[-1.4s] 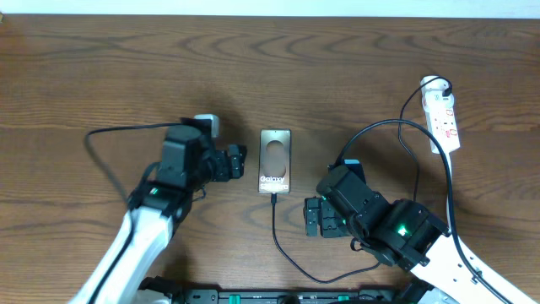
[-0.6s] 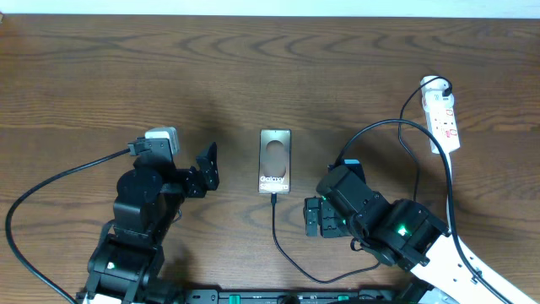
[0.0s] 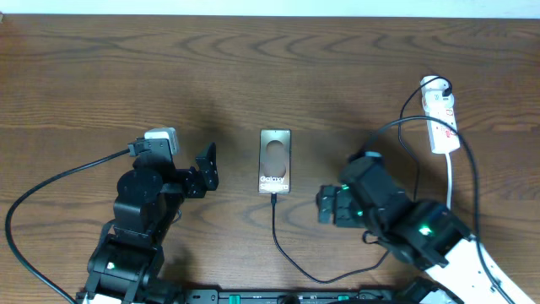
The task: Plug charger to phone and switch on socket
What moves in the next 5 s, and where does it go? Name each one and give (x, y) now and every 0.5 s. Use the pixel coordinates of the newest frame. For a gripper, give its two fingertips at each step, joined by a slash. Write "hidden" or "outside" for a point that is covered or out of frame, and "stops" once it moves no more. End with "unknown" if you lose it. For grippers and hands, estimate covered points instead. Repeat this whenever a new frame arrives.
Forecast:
robot's right gripper: (320, 196)/(364, 199) (385, 171)/(424, 190) (426, 202)/(465, 223) (427, 172)/(472, 176) (408, 164)/(449, 159) (406, 164)/(444, 166) (398, 171)/(442, 174) stops

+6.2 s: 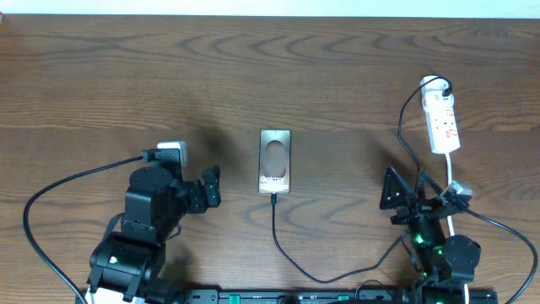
robot's left gripper: (176, 168)/(218, 168) (177, 172)/(218, 171) (175, 175)/(216, 175) (155, 190)/(200, 195) (130, 200)/(178, 207) (112, 209)/(163, 211) stops
robot's right gripper: (388, 170)/(417, 174) (398, 166)/(433, 183) (416, 158)/(435, 168) (459, 153)/(459, 153) (461, 125)/(461, 125) (459, 117)/(459, 117) (450, 112)/(450, 112) (454, 107)/(454, 107) (455, 107)/(455, 107) (453, 110)/(453, 110) (458, 108)/(458, 108)

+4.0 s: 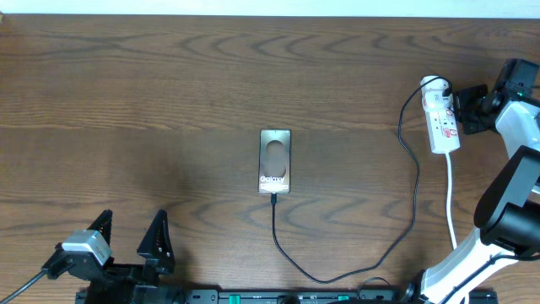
robot's left gripper: (112, 209)/(163, 211) (112, 210)/(163, 211) (113, 211)/(164, 212) (113, 212)/(164, 213) (113, 212)/(164, 213) (113, 212)/(164, 213) (114, 213)/(165, 214) (114, 214)/(165, 214) (118, 223)/(168, 222) (122, 238)/(171, 236) (122, 238)/(171, 236)
robot's right gripper: (455, 107)/(455, 107) (453, 110)/(453, 110) (458, 108)/(458, 108) (455, 109)/(455, 109) (452, 109)/(452, 109) (452, 109)/(452, 109) (450, 109)/(450, 109) (446, 112)/(446, 112) (467, 110)/(467, 110) (519, 163)/(524, 166) (477, 265)/(536, 302)

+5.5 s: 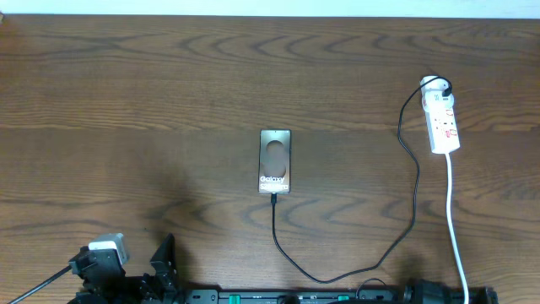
robot's left gripper: (122, 238)/(171, 236) (122, 238)/(171, 236) (122, 238)/(171, 236) (122, 238)/(171, 236) (122, 238)/(171, 236) (122, 238)/(171, 236) (122, 238)/(171, 236) (122, 238)/(171, 236) (122, 238)/(171, 236) (117, 240)/(166, 234) (121, 210)/(167, 201)
robot's right gripper: (487, 290)/outside (510, 286)/outside (460, 192)/(522, 199) (417, 166)/(468, 164) (408, 164)/(456, 162) (407, 165)/(451, 167) (403, 170)/(447, 175) stops

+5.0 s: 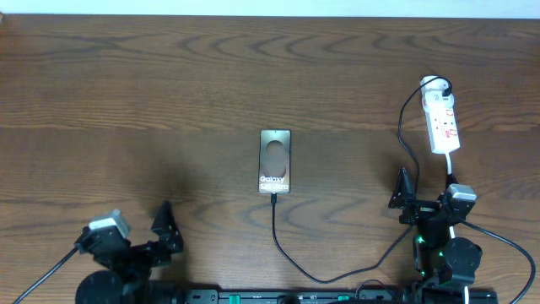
robot's left gripper: (122, 209)/(168, 200) (133, 197)/(176, 189) (148, 194)/(188, 189) (151, 190)/(191, 187) (153, 179)/(193, 178) (152, 171)/(195, 174) stops

